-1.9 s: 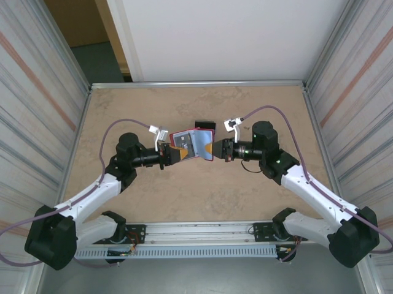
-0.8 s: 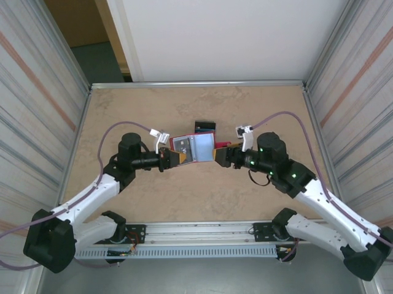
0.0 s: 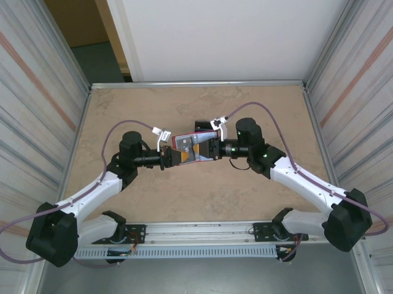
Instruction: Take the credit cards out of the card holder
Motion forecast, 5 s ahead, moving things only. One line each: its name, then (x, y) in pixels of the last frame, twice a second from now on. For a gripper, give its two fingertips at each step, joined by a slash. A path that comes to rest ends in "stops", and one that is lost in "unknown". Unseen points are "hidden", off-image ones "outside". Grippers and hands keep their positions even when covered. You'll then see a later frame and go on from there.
red card holder: (195, 148) (195, 146) (197, 148) (203, 160) (208, 176) (206, 176) stops
black VIP card: (185, 150) (186, 149) (188, 151) (193, 161) (199, 176) (196, 175) stops
robot's left gripper: (188, 154)/(188, 155) (188, 154)/(189, 154) (189, 154)/(190, 155) (198, 169)/(198, 170) (201, 182)/(201, 181) (196, 179)/(200, 178) (182, 174)/(192, 173) (181, 174)/(189, 174) (186, 173)/(191, 174) stops
robot's right gripper: (194, 146)/(196, 145) (196, 146)/(197, 145) (196, 148)/(197, 147) (208, 151)/(213, 150) (217, 151)/(223, 151) (216, 154)/(223, 154) (217, 156)/(223, 157) (211, 165)/(215, 166) (203, 172)/(205, 172) stops

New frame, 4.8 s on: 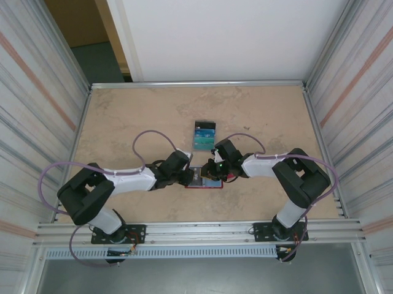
black VIP card: (195, 176) (195, 176) (195, 176) (195, 176) (197, 176) (198, 176) (200, 176) (201, 176) (201, 176) (201, 175) (207, 173)
robot's right gripper: (201, 174)/(203, 175) (202, 175)/(203, 176) (200, 174)/(201, 175) (201, 174)/(202, 174) (204, 174)/(204, 174) (206, 175)/(206, 175) (206, 175)/(206, 175) (209, 173)/(209, 173) (207, 173)/(209, 174) (203, 171)/(205, 172) (209, 171)/(210, 171)

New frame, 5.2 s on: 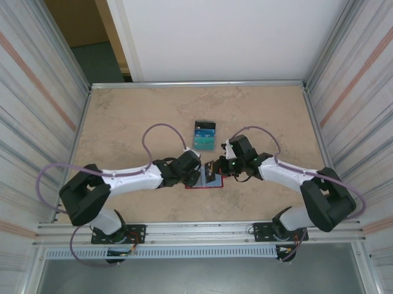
black VIP card: (210, 172) (208, 164) (203, 165) (199, 160) (195, 155) (190, 149) (192, 144) (197, 149) (201, 159) (201, 160) (200, 149)
robot's left gripper: (186, 171)/(196, 175) (183, 151)/(193, 158) (196, 159)/(200, 169) (203, 169)/(203, 169) (195, 161)/(195, 161) (190, 151)/(190, 151) (194, 146)/(194, 146) (188, 145)/(196, 154) (189, 143)/(196, 159) (199, 162)/(199, 165) (193, 148)/(193, 148)
robot's right gripper: (212, 169)/(212, 169) (210, 161)/(210, 161) (206, 161)/(206, 161) (205, 164)/(205, 164) (214, 158)/(220, 150) (212, 150)/(217, 145) (197, 147)/(199, 144) (203, 151)/(203, 151) (207, 162)/(207, 162) (206, 165)/(206, 165) (207, 165)/(217, 147)

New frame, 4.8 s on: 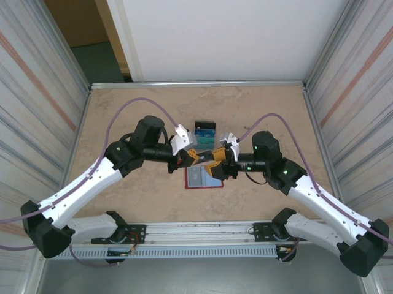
black VIP card: (202, 157) (198, 137) (200, 126) (204, 123) (204, 123) (205, 125) (204, 125) (202, 126) stops
robot's left gripper: (198, 158)/(198, 158) (193, 137)/(193, 137) (201, 128)/(201, 128) (204, 121)/(204, 121) (203, 125)/(203, 125) (204, 124)/(204, 124) (203, 126)/(203, 126) (201, 127)/(201, 130) (200, 122)/(201, 126) (182, 118)/(188, 128) (145, 139)/(167, 146)
robot's right gripper: (205, 166)/(209, 156) (214, 153)/(230, 139) (227, 142)/(247, 135) (236, 140)/(257, 136) (238, 140)/(260, 137) (236, 140)/(258, 137) (237, 142)/(258, 139) (236, 141)/(257, 138) (233, 143)/(254, 141) (222, 155)/(236, 153) (201, 170)/(209, 167)

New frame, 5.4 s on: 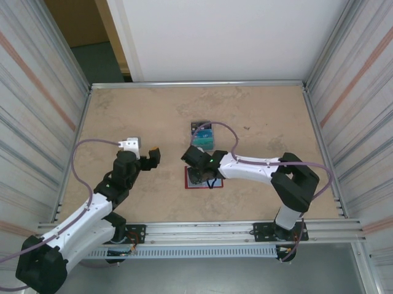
robot's left gripper: (133, 149)/(155, 148) (132, 149)/(154, 148) (132, 149)/(154, 147) (135, 148)/(157, 148) (145, 145)/(168, 150) (151, 147)/(173, 153) (161, 151)/(181, 161) (168, 160)/(187, 171) (171, 162)/(189, 173) stops
robot's right gripper: (194, 175)/(200, 173) (189, 180)/(197, 177) (192, 179)/(198, 177) (198, 177)/(201, 176) (209, 176)/(214, 175) (222, 175)/(227, 175) (229, 164)/(234, 165) (212, 170)/(216, 171) (204, 172)/(208, 173) (202, 174)/(205, 174) (201, 175)/(204, 176)

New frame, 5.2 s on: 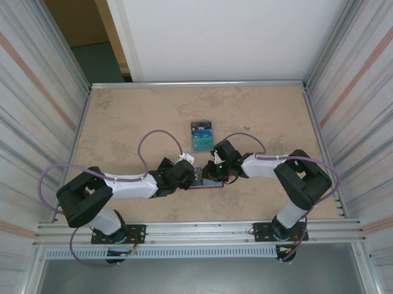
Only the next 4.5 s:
black VIP card: (195, 176) (195, 176) (197, 176) (200, 176) (202, 176) (204, 176) (204, 175) (203, 175) (206, 173) (211, 172)
robot's left gripper: (171, 162)/(190, 174) (171, 162)/(190, 173) (171, 162)/(190, 174) (171, 162)/(190, 174) (175, 161)/(193, 173) (180, 159)/(197, 173) (180, 159)/(197, 173) (180, 159)/(197, 173) (179, 159)/(196, 173) (174, 151)/(194, 163)
robot's right gripper: (203, 175)/(205, 176) (201, 176)/(203, 176) (203, 176)/(203, 176) (207, 176)/(208, 176) (209, 176)/(209, 176) (210, 176)/(210, 176) (210, 173)/(211, 173) (206, 172)/(208, 172) (209, 172)/(209, 172) (214, 167)/(214, 167)

